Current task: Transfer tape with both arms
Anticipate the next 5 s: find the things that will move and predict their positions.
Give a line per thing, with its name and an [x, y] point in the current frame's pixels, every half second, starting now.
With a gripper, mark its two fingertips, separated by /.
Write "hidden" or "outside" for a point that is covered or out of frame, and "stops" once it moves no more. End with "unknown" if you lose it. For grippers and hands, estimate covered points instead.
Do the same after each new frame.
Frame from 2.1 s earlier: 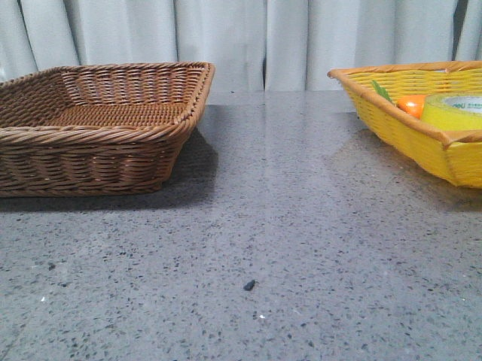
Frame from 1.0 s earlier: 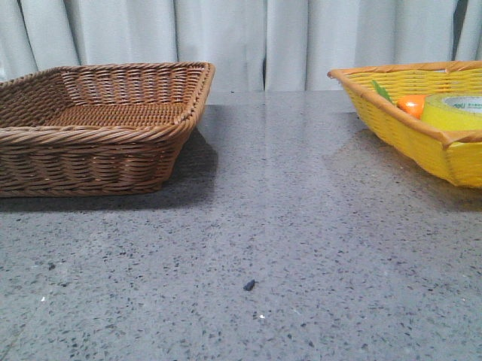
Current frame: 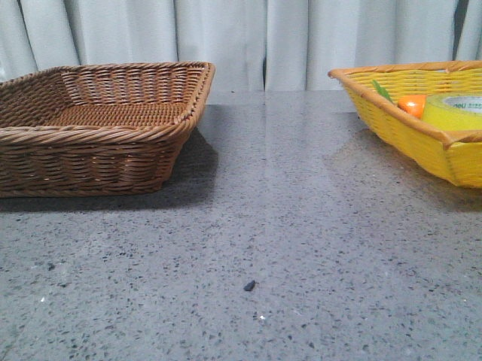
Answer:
yellow tape roll: [473, 125] [473, 125] [473, 125] [473, 125] [475, 126] [478, 128] [432, 78] [374, 15] [310, 153] stops
robot's right gripper: outside outside outside outside [477, 90]/outside [476, 108]/outside outside outside [290, 104]/[308, 104] [293, 52]/[316, 54] outside

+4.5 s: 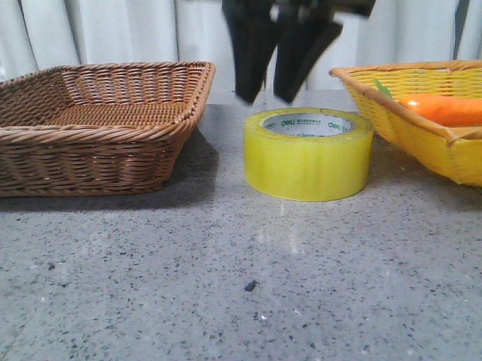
yellow tape roll: [307, 154] [307, 154] [307, 154] [307, 154] [307, 154] [293, 153] [263, 86] [229, 4] [171, 42] [115, 83] [98, 105]
robot's left gripper: outside outside outside [319, 90]/[361, 98] [325, 149]/[363, 163] [342, 150]/[355, 155] [357, 114]/[370, 117] outside [190, 63]/[199, 65] [174, 70]/[183, 71] [156, 117]/[166, 119]
robot's right gripper: [293, 52]/[316, 54] outside outside outside outside outside outside outside outside outside outside

